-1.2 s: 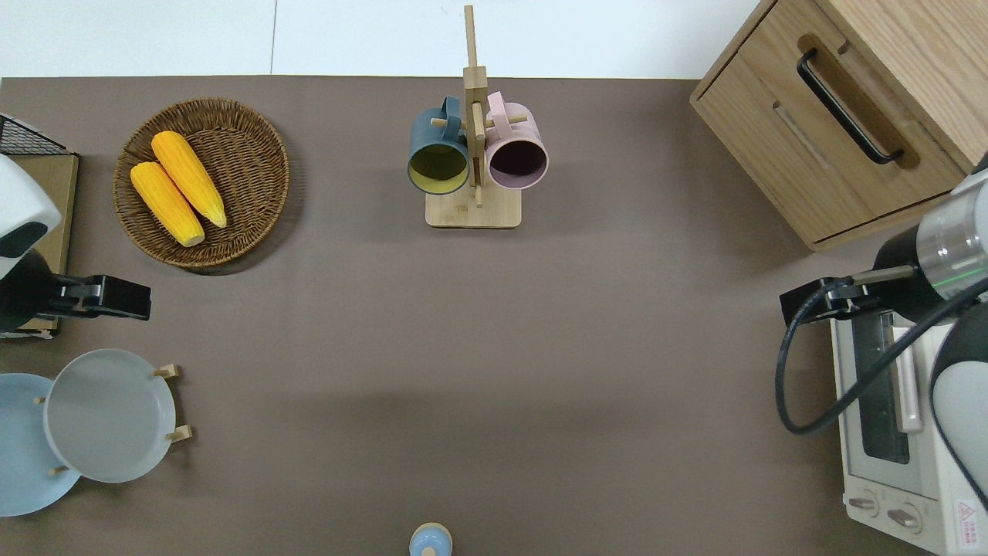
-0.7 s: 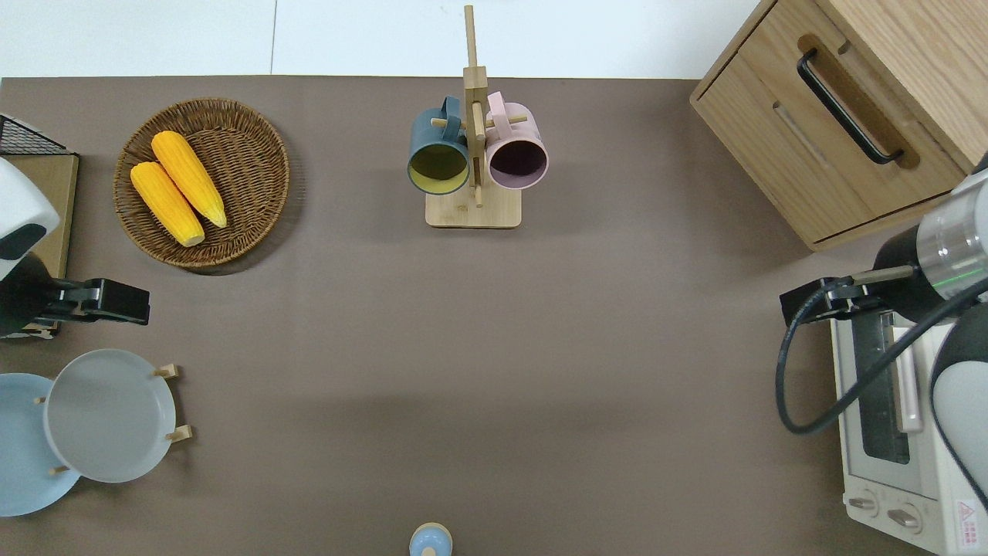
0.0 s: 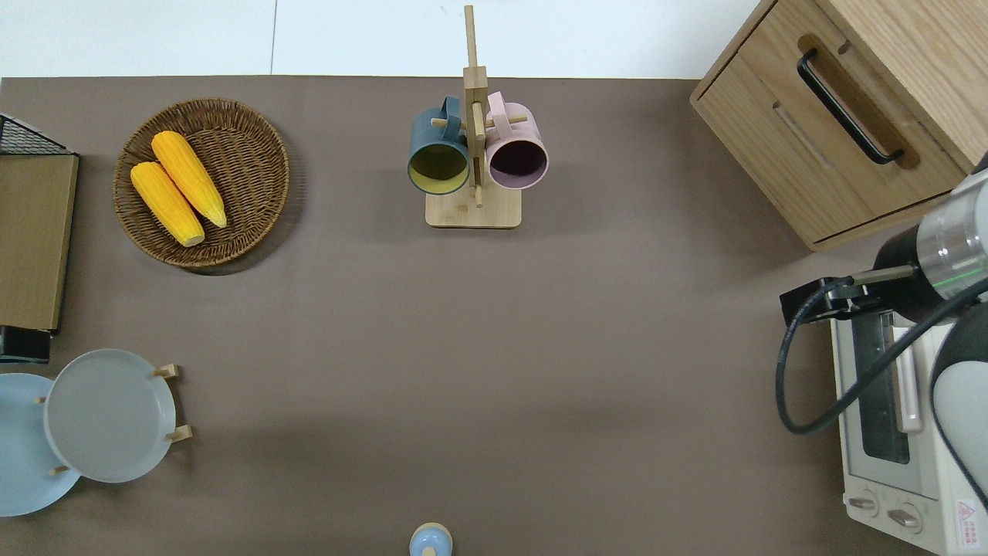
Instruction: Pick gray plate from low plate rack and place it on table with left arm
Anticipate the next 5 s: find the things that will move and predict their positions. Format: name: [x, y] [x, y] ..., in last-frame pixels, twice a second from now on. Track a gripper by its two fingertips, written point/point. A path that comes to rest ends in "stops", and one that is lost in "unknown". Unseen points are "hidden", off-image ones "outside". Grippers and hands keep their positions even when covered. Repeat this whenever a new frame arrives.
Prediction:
gray plate: [110, 415] [110, 415] [110, 415] [110, 415] [99, 415] [80, 415] [60, 414] [57, 417] [66, 422] [156, 406] [249, 393]
robot's left gripper: [42, 357]/outside [43, 398]/outside [92, 411]/[19, 425] [95, 424]/[51, 434] [87, 424]/[79, 426] [83, 423]/[76, 424] [43, 425]/[35, 427] outside [1, 440]/outside [137, 411]/[130, 413] [231, 396]/[225, 398]

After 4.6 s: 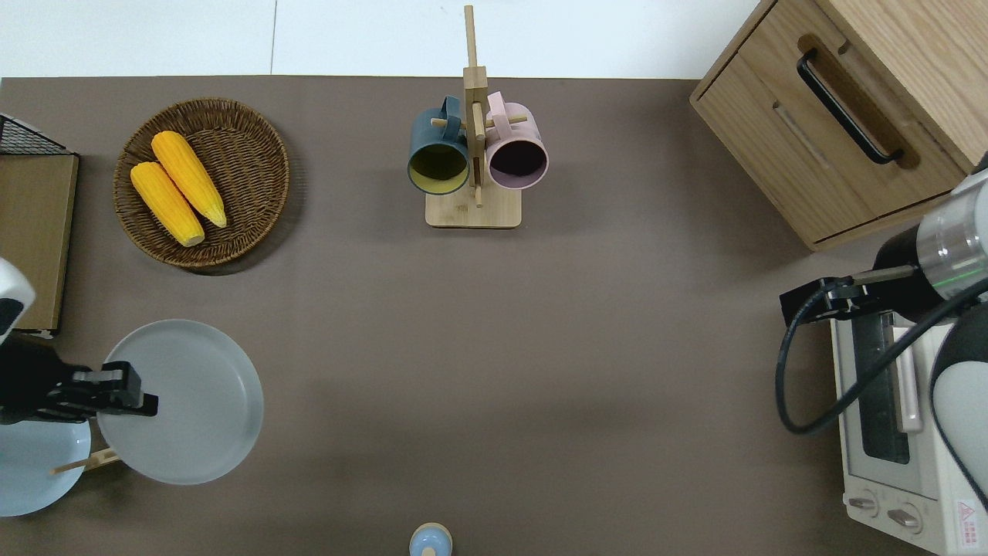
gray plate: [181, 402] [266, 391] [294, 391] [318, 391] [331, 388] stops
robot's left gripper: [160, 406]/[154, 408] [242, 395]/[236, 396] [282, 393]/[276, 394] [302, 392]/[296, 394] [309, 390]/[303, 392] [321, 386]/[287, 395] [302, 374]/[244, 384] [238, 339]/[170, 348] [172, 299]/[89, 309] [160, 302]/[73, 312] [165, 303]/[78, 312]

